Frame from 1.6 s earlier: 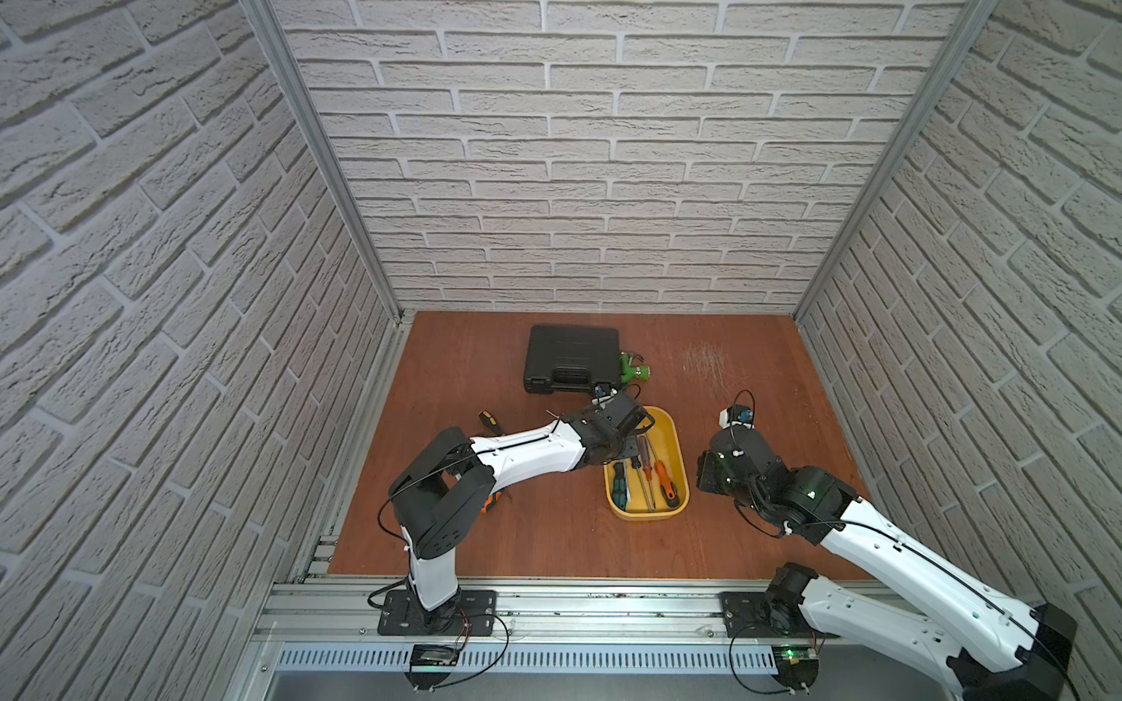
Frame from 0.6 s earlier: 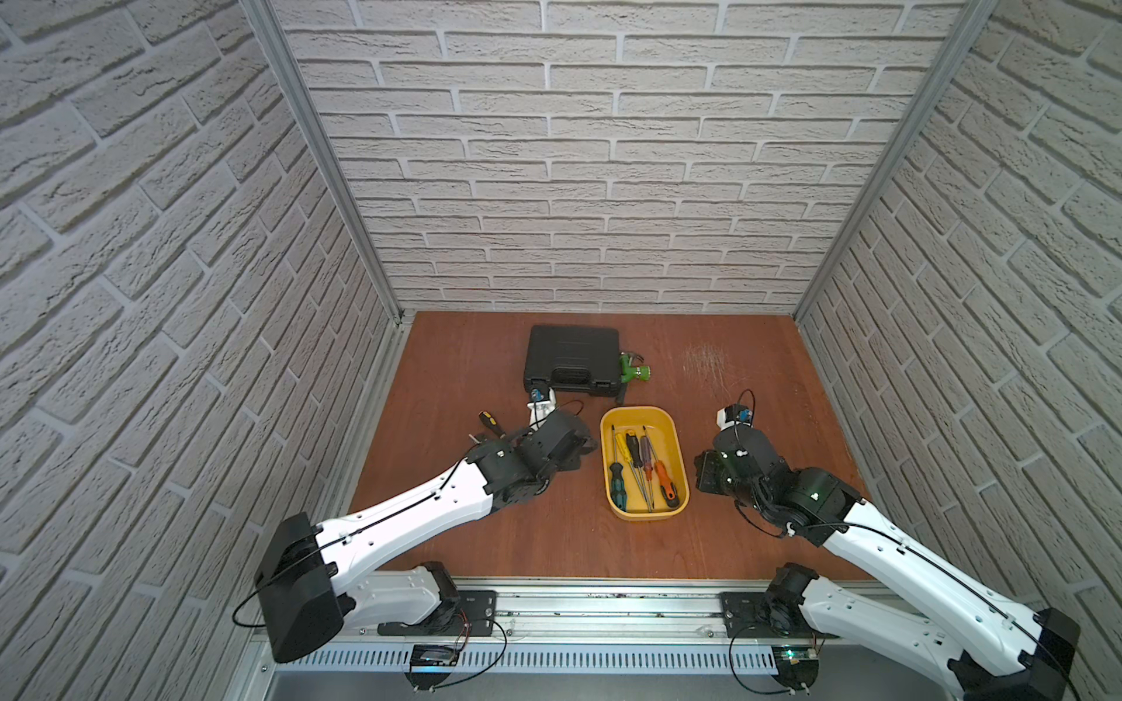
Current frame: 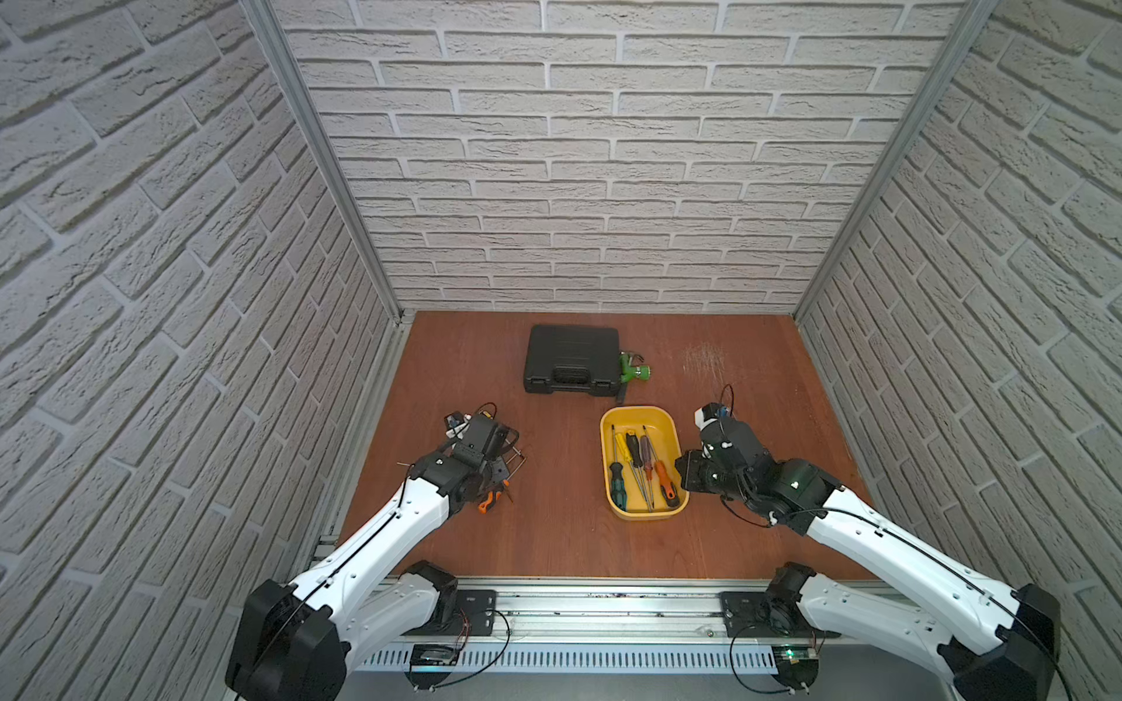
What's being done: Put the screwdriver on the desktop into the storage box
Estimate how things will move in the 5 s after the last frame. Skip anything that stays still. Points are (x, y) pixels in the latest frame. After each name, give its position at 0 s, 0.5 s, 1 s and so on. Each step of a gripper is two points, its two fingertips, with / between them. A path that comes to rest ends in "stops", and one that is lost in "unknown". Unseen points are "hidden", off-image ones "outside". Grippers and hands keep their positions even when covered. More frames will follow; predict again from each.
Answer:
black and yellow screwdriver: (501, 435) (501, 435) (501, 435) (501, 435) (501, 435) (509, 431) (527, 422) hidden hidden (652, 457) (656, 455)
robot's left gripper: (476, 473)/(496, 463) (489, 441)/(506, 431) (491, 434)/(505, 425) (495, 429)/(507, 422) (498, 430)/(507, 424) (506, 431)/(513, 427) (520, 408)/(527, 405) (563, 419)/(571, 418) (616, 446)/(624, 445) (640, 453)/(648, 452) (656, 454)/(663, 453)

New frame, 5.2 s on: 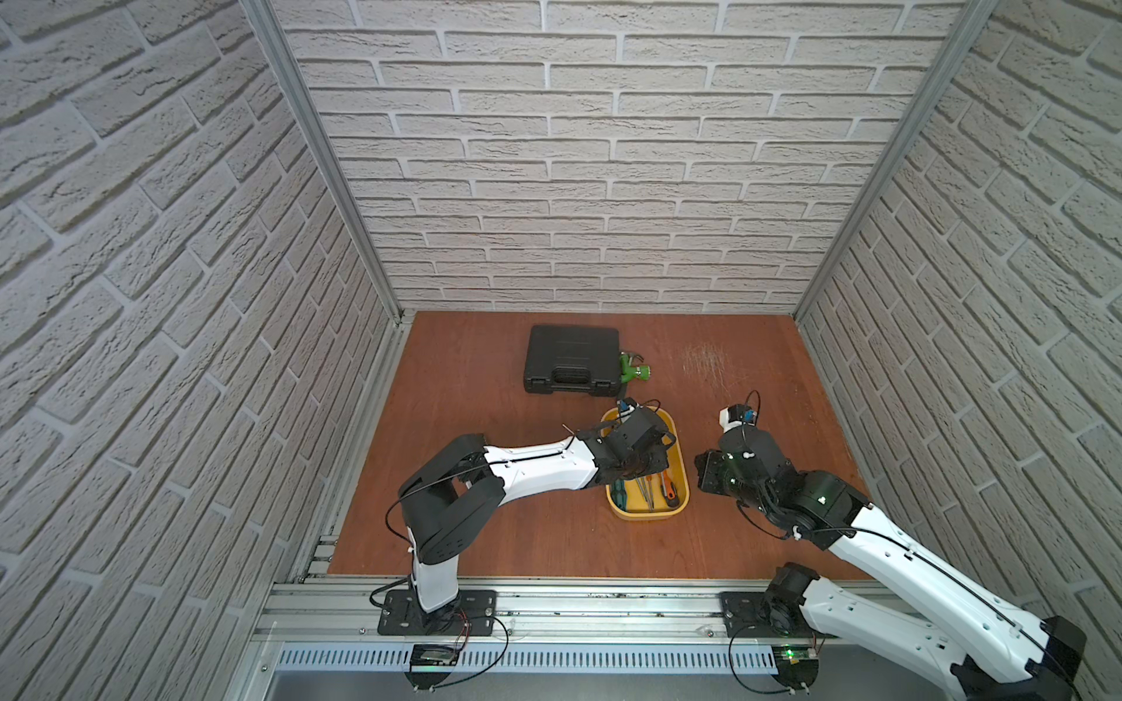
robot's left gripper: (656, 458)/(664, 456) (654, 462)/(675, 456) (598, 435)/(624, 433) (473, 481)/(496, 471) (475, 492)/(494, 483) (479, 498)/(495, 491) (490, 504)/(505, 499) (489, 499)/(511, 493) (498, 500)/(514, 496) (500, 496)/(510, 493) (505, 493)/(512, 491)
robot's right gripper: (696, 460)/(702, 461) (695, 461)/(702, 462) (681, 463)/(687, 464) (646, 455)/(652, 454) (597, 431)/(601, 431) (596, 447)/(599, 446) (604, 456)/(607, 456) (600, 453)/(602, 453) (611, 460)/(613, 459) stops

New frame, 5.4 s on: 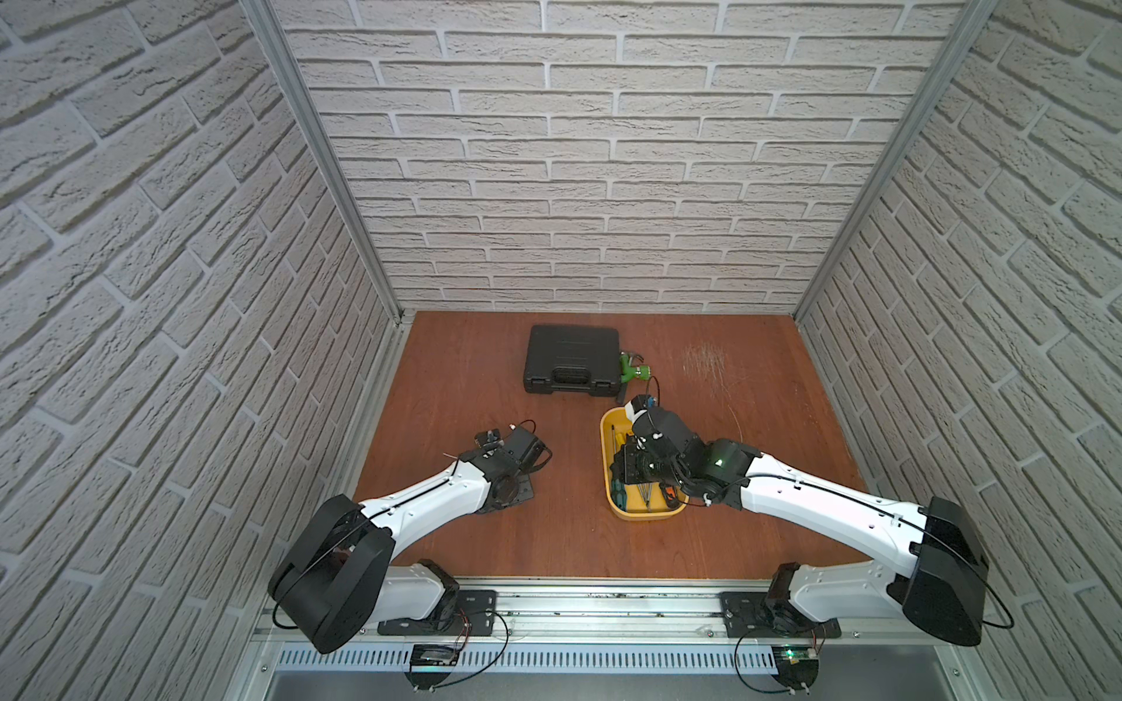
large black screwdriver: (493, 464) (498, 454) (509, 441) (540, 425) (574, 423) (606, 432) (631, 441) (630, 447) (629, 452) stops
robot's left gripper: (506, 494)/(513, 492) (507, 493)/(510, 492) (511, 476)/(514, 475) (539, 467)/(542, 466) (575, 469)/(579, 469) (612, 477)/(615, 477) (630, 485)/(633, 484) (631, 485)/(634, 484) (634, 490)/(637, 489) stops
robot's right gripper: (614, 460)/(616, 460) (617, 460)/(619, 459) (620, 459)/(623, 459) (654, 447)/(658, 448) (673, 448)/(677, 449) (676, 452)/(680, 454) (658, 459)/(662, 460) stops

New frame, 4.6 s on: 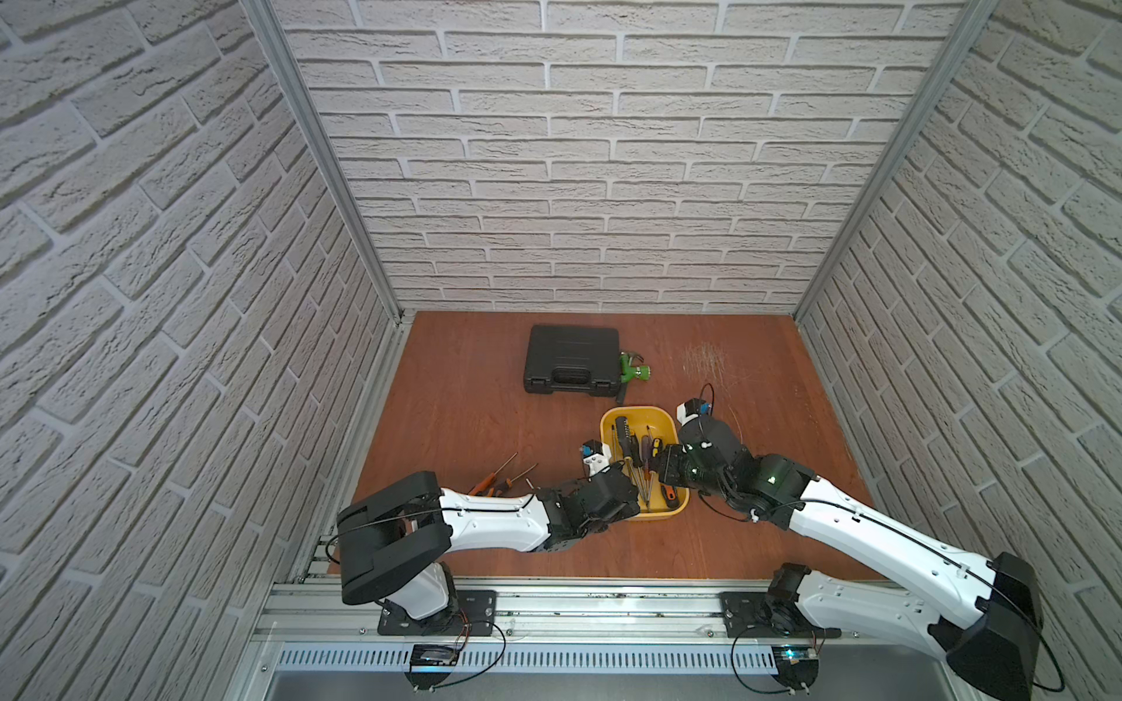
orange screwdriver with black band: (503, 487) (503, 487) (503, 487) (503, 487) (503, 487) (506, 489) (510, 492) (514, 499) (531, 508) (586, 510) hidden
robot's left gripper: (634, 491)/(636, 490) (629, 491)/(646, 486) (564, 449)/(588, 442) (441, 512)/(462, 492) (458, 502)/(473, 488) (458, 498)/(471, 485) (466, 495)/(474, 487) (482, 500)/(490, 492) (487, 506)/(496, 499) (482, 505)/(492, 497) (480, 499)/(493, 489)
robot's right gripper: (656, 458)/(659, 458) (656, 457)/(660, 458) (657, 456)/(660, 456) (610, 464)/(616, 464) (589, 478)/(595, 477) (570, 491)/(574, 489) (557, 502)/(561, 501) (541, 510)/(553, 508) (526, 519)/(542, 516) (539, 521)/(554, 516) (560, 503)/(580, 493)

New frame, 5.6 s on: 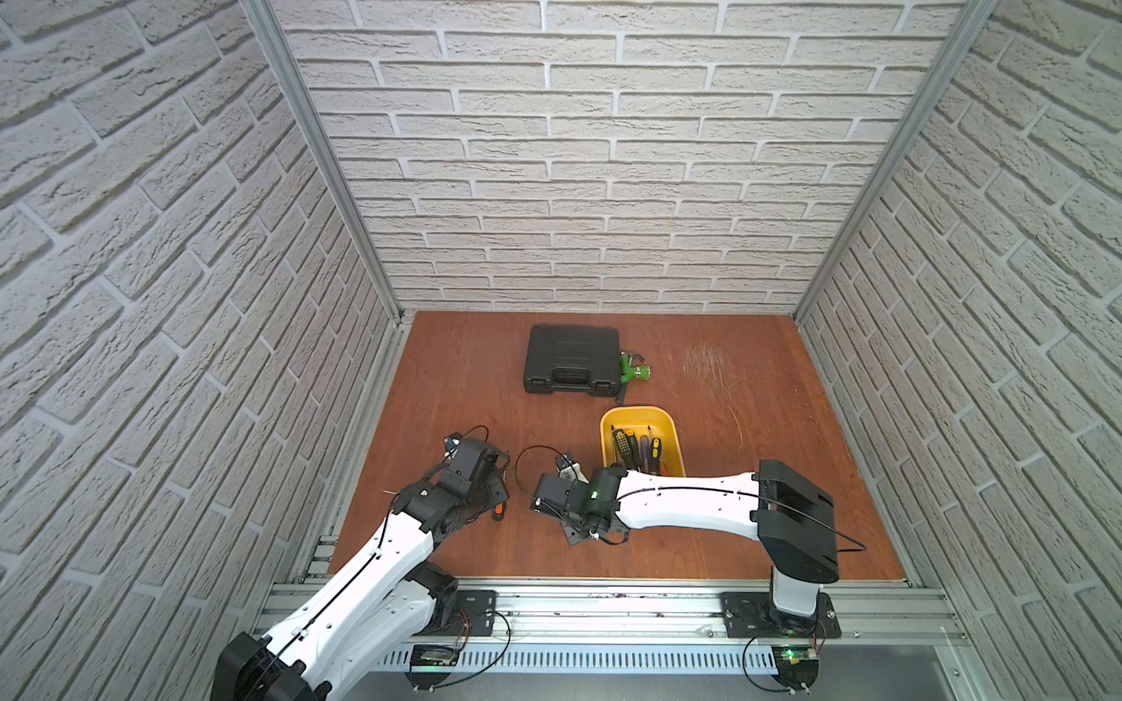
orange screwdriver with black band: hidden hidden hidden hidden hidden hidden hidden (564, 524) (569, 523) hidden (659, 491)
robot's right gripper: (573, 522)/(592, 512) (569, 522)/(586, 515) (573, 525)/(587, 520) (568, 528)/(580, 523) (565, 531)/(577, 525) (561, 529)/(577, 522) (560, 525)/(577, 518) (564, 522)/(575, 517) (568, 523)/(580, 518) (574, 494)/(586, 489) (638, 459)/(652, 458)

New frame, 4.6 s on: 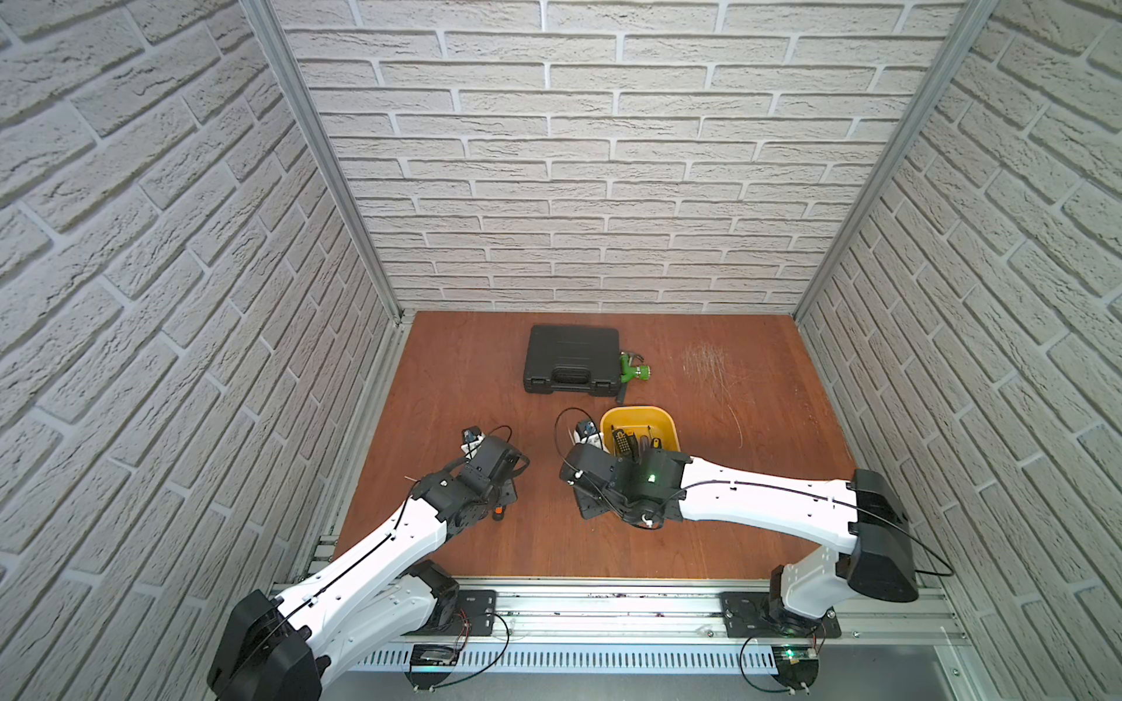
robot's right gripper: (581, 486)/(594, 482) (649, 458)/(662, 457) (650, 468)/(663, 467) (650, 469)/(663, 468) (650, 473)/(664, 472) (650, 473)/(663, 471) (649, 477)/(662, 475) stops

